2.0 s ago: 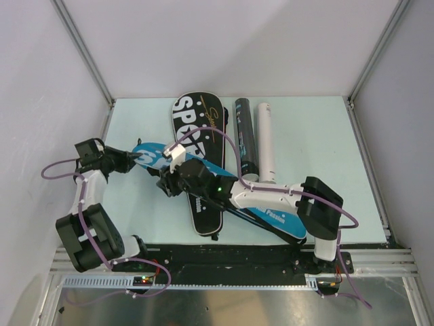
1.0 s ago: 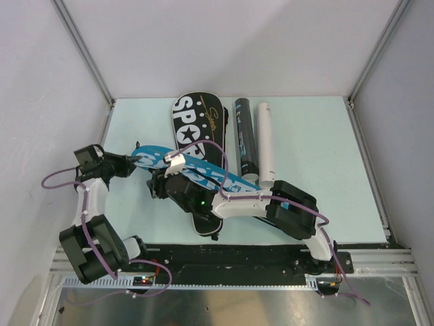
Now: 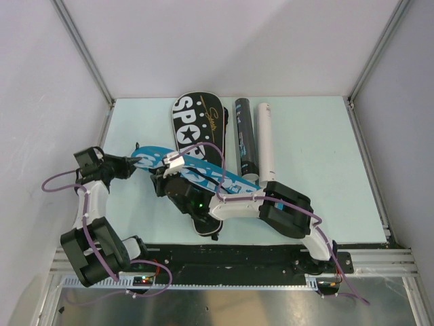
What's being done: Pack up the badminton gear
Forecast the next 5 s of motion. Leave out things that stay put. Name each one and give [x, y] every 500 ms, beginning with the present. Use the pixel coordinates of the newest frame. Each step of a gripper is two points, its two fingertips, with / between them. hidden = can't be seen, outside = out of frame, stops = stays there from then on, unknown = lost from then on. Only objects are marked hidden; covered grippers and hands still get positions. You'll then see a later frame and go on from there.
robot's right gripper: [153, 174]/[155, 174] [156, 177]/[156, 177] [167, 183]/[167, 183] [156, 188]/[159, 187] [148, 183]/[156, 181] [145, 181]/[154, 178] [147, 178]/[152, 177] [153, 176]/[153, 176] [152, 179]/[156, 177] [151, 177]/[154, 175] [150, 176]/[152, 174]

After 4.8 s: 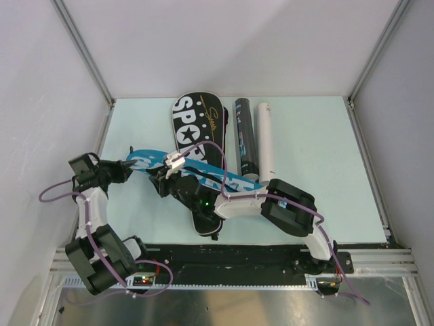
robot's right gripper: [151, 175]/[153, 174] [150, 175]/[151, 174] [151, 176]/[152, 175] [151, 175]/[151, 175] [162, 179]/[162, 179] [164, 181]/[165, 180] [158, 186]/[166, 183] [154, 185]/[165, 182] [153, 182]/[163, 180] [151, 183]/[161, 180] [147, 186]/[156, 182]

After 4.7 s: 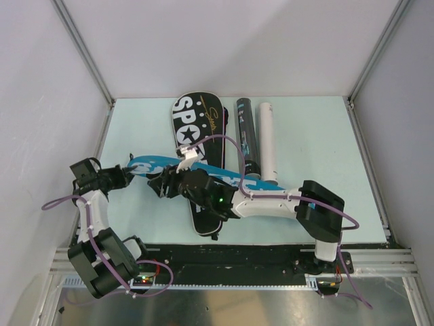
robot's right gripper: [149, 182]/[159, 178] [149, 191]/[158, 187] [146, 182]/[156, 179] [148, 179]/[154, 177] [151, 177]/[153, 176] [152, 176]/[152, 175] [157, 178]/[157, 178] [169, 176]/[169, 176] [161, 182]/[163, 180] [155, 179]/[159, 177] [152, 179]/[155, 177]

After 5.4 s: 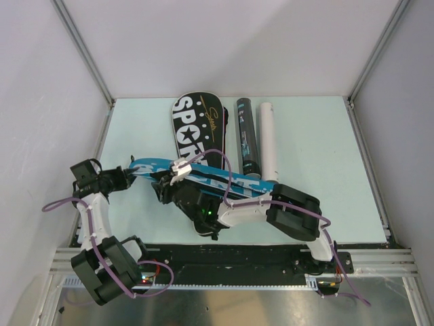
white shuttlecock tube: [269, 145] [269, 145] [269, 145] [269, 144] [270, 144] [270, 144] [269, 144] [269, 143] [269, 138] [268, 137] [265, 137]
robot's right gripper: [154, 182]/[159, 179] [151, 180]/[156, 178] [153, 175]/[153, 175] [159, 178]/[159, 178] [168, 180]/[168, 180] [194, 188]/[194, 188] [229, 193]/[229, 193] [278, 196]/[278, 196] [316, 198]/[316, 198] [333, 193]/[335, 196] [280, 169]/[298, 167]

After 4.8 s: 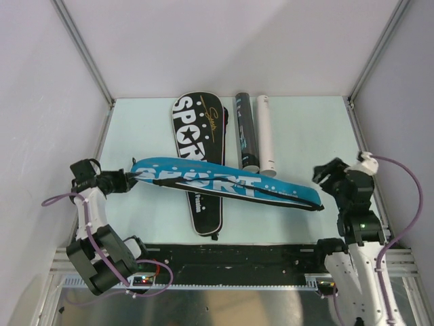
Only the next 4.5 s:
blue racket bag: [220, 182] [220, 182] [218, 182] [218, 190] [216, 183] [202, 160] [183, 141] [182, 151] [185, 153] [185, 153]
robot's left gripper: [140, 175]/[140, 175] [140, 175]/[140, 174] [140, 174]/[140, 174] [136, 170]/[133, 151] [127, 145]/[129, 123] [121, 129]/[131, 111] [119, 126]/[134, 113] [122, 140]/[137, 126] [135, 139]/[153, 130] [160, 142]/[179, 142]
robot's right gripper: [316, 168]/[329, 176] [224, 205]/[237, 185] [214, 201]/[220, 188] [218, 193]/[218, 193] [223, 188]/[223, 188] [216, 153]/[216, 153] [185, 132]/[185, 132] [191, 134]/[198, 139] [215, 134]/[235, 137] [251, 153]/[275, 151]

